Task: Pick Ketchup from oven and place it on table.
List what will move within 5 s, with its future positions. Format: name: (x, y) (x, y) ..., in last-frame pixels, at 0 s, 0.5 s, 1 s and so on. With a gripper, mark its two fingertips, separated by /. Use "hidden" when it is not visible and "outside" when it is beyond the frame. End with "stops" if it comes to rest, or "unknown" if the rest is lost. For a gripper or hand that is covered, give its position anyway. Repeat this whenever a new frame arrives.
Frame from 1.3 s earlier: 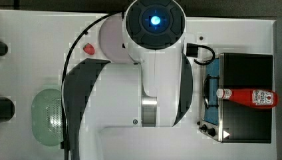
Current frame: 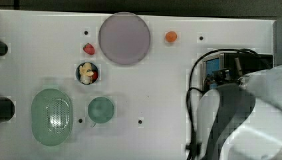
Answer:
red ketchup bottle: hidden (249, 97) (249, 97) (247, 96) (223, 85) (200, 75) hidden hidden hidden hidden (147, 88)
gripper: (223, 111)/(215, 84) (261, 102)/(260, 75) (262, 108)/(262, 85) (257, 106)/(258, 84) (259, 103)/(260, 88) (232, 79)/(228, 61) (164, 67)/(153, 52) (142, 81)/(131, 69) (158, 101)/(150, 90) (156, 100)/(146, 86) (158, 88)/(146, 72)

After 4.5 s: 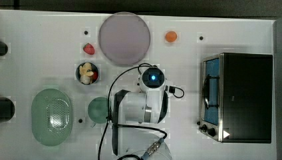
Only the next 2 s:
gripper: (156, 99)/(146, 85) (158, 89)/(147, 73) (171, 63)/(156, 39) (168, 73)/(151, 49) (166, 77)/(145, 50)

